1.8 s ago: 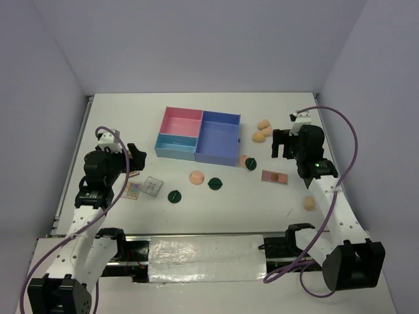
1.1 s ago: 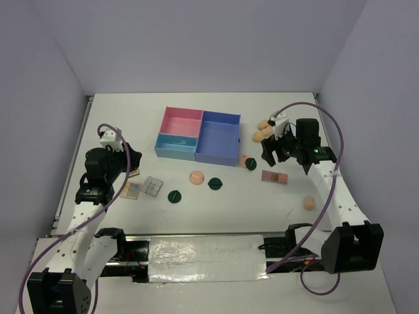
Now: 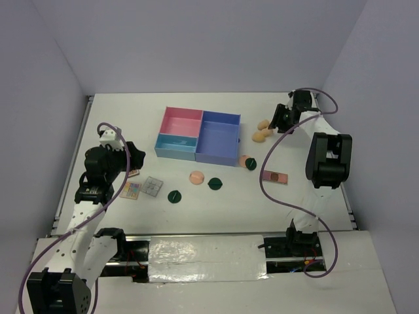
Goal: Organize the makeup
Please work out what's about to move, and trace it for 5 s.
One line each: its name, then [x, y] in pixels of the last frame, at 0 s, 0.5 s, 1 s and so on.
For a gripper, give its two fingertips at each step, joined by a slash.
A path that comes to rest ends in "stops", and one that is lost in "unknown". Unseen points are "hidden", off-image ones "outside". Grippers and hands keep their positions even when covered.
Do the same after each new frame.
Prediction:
beige gourd-shaped makeup sponge: [266, 132] [266, 132] [267, 132] [274, 136] [230, 129] [197, 125] hidden [182, 125] stops
robot's left gripper: [129, 152]/[144, 152] [128, 152]/[144, 152] [128, 152]/[143, 152] [128, 152]/[144, 152] [128, 152]/[144, 152] [127, 151]/[143, 151] [127, 151]/[143, 151] [130, 154]/[145, 153] [148, 159]/[157, 159] [149, 158]/[161, 158] [149, 158]/[161, 158]
robot's right gripper: [268, 128]/[277, 131] [266, 126]/[275, 129] [267, 129]/[272, 131] [276, 134]/[276, 134] [238, 120]/[238, 120] [189, 114]/[189, 114] [183, 126]/[192, 116] [193, 119]/[201, 111] [255, 115]/[265, 113] [257, 132]/[267, 132] [256, 137]/[265, 137]

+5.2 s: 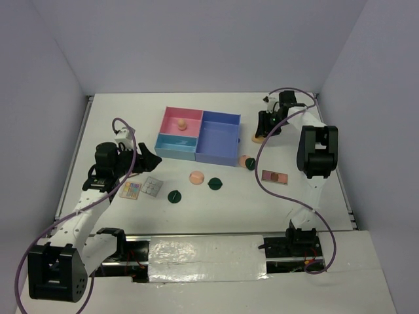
beige gourd-shaped makeup sponge: [182, 124] [182, 124] [182, 124] [182, 124] [180, 123] [174, 120] stops
orange teardrop makeup sponge: [258, 138] [258, 135] [240, 125] [201, 121] [188, 126] [195, 126] stops
beige gourd-shaped makeup sponge: hidden hidden hidden hidden [309, 203] [309, 203] [309, 203] [309, 203] [309, 203] [309, 204] [301, 176]
robot's left gripper: [149, 158]/[161, 158] [149, 157]/[161, 158] [149, 157]/[161, 157] [147, 155]/[159, 156] [147, 155]/[159, 155] [165, 160]/[165, 160] [208, 160]/[216, 166] [221, 161]/[230, 167] [219, 160]/[229, 166] [217, 161]/[227, 166] [200, 158]/[210, 162]
robot's right gripper: [256, 137]/[263, 137] [258, 140]/[258, 140] [248, 121]/[248, 121] [198, 116]/[199, 116] [187, 128]/[192, 121] [201, 120]/[202, 119] [270, 146]/[277, 143] [295, 185]/[307, 180] [302, 202]/[314, 199] [305, 205]/[313, 203] [302, 180]/[303, 180]

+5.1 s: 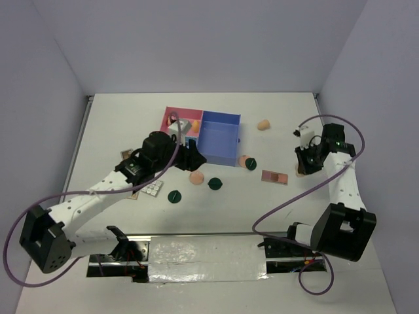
beige gourd-shaped makeup sponge: [300, 170] [239, 126] [197, 115] [188, 124] [187, 127] [181, 120] stops
beige gourd-shaped makeup sponge: [263, 125] [263, 125] hidden [263, 125] [263, 125] [263, 125] [263, 125] [264, 125] [264, 125] [264, 118] [232, 113]
robot's left gripper: [196, 155]/[206, 159] [164, 155]/[175, 155] [151, 163]/[162, 162] [148, 166]/[161, 165] [149, 165]/[162, 163] [156, 165]/[158, 165] [155, 163]/[164, 162] stops
robot's right gripper: [299, 172]/[300, 171] [238, 128]/[238, 127] [190, 118]/[191, 117] [185, 124]/[189, 119] [186, 125]/[193, 117] [237, 103]/[241, 101] [257, 113]/[265, 115] [262, 123]/[271, 125] [263, 123]/[269, 124] [267, 123]/[267, 123] [243, 106]/[243, 106]

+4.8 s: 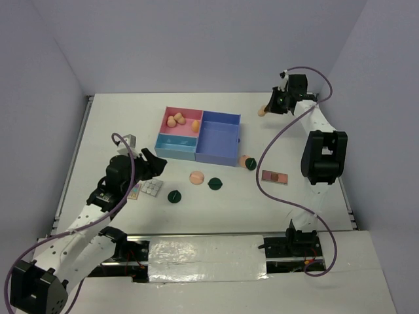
beige gourd-shaped makeup sponge: [263, 111] [194, 116] [186, 124] [180, 129] hidden hidden hidden hidden hidden hidden hidden
robot's left gripper: [155, 163]/[165, 160] [153, 164]/[164, 161] [150, 167]/[161, 164] [150, 168]/[162, 164] [150, 172]/[166, 167] [158, 177]/[163, 175] [158, 175]/[175, 172] [178, 175]/[191, 174] [189, 178]/[199, 177] [191, 176]/[200, 177] [198, 176]/[198, 176]
robot's right gripper: [265, 111]/[265, 111] [200, 115]/[200, 115] [187, 123]/[187, 122] [186, 125]/[192, 118] [216, 126]/[225, 114] [247, 157]/[256, 143] [251, 155]/[261, 145] [253, 151]/[264, 142] stops

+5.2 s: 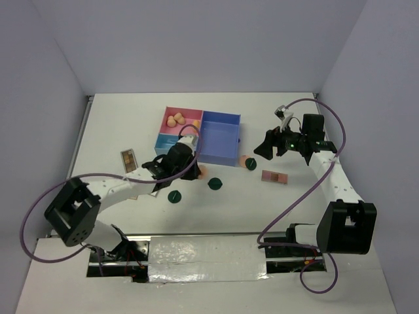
round peach powder puff: [201, 172] [187, 150] [183, 143] [189, 149] stops
round dark green powder puff: [251, 164] [251, 164] [251, 164] [251, 164] [251, 164] [251, 164] [250, 164] [251, 164] [248, 158] [226, 138] [185, 135]
robot's left gripper: [199, 171]/[199, 171] [175, 146]/[175, 146] [179, 141]/[179, 141] [174, 142]/[184, 141] [165, 135]/[173, 134] [152, 168]/[165, 164] [151, 172]/[164, 168] [151, 173]/[163, 168] [151, 171]/[164, 167] [152, 172]/[163, 168] [151, 176]/[162, 172]
robot's right gripper: [254, 150]/[265, 143] [256, 149]/[261, 145] [256, 149]/[261, 145] [256, 150]/[263, 145] [252, 158]/[263, 153] [249, 162]/[259, 159] [248, 165]/[254, 163] [251, 165]/[251, 165] [257, 161]/[257, 161] [231, 138]/[231, 138] [186, 134]/[186, 134]

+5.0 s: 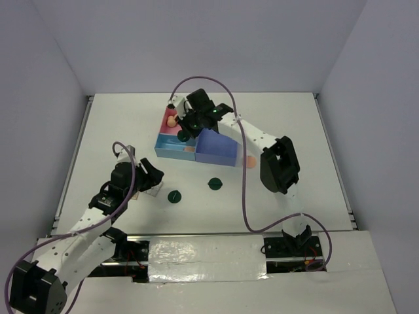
round dark green powder puff: [183, 135] [186, 143] [188, 148] stops
round dark green powder puff: [174, 196] [174, 196] [174, 196] [174, 196] [174, 196] [174, 197] [174, 197] [176, 191] [179, 171] [176, 159] [174, 150]
robot's left gripper: [151, 177]/[162, 172] [154, 182]/[165, 178] [166, 188]/[175, 186] [173, 189]/[184, 189] [173, 190]/[183, 191] [172, 189]/[183, 191] [174, 193]/[182, 194] [177, 192]/[177, 192] [183, 166]/[183, 166] [176, 133]/[176, 133] [176, 135]/[179, 135]
robot's right gripper: [185, 135]/[185, 135] [186, 142]/[189, 137] [193, 146]/[200, 133] [228, 160]/[234, 150] [233, 152]/[239, 143] stops

